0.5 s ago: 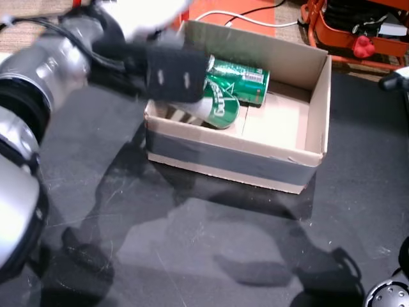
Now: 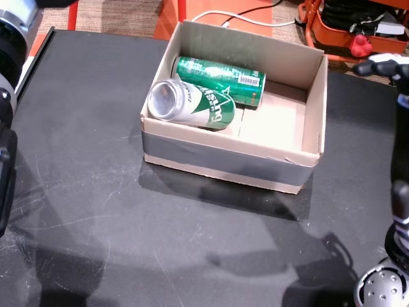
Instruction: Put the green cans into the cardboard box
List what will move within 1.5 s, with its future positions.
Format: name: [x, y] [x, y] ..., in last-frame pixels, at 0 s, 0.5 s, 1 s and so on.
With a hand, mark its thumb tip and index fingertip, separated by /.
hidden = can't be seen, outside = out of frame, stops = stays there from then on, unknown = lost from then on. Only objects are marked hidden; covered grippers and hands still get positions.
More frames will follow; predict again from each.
right robot hand: [399, 186]/[355, 69] [395, 178]/[350, 69] outside outside

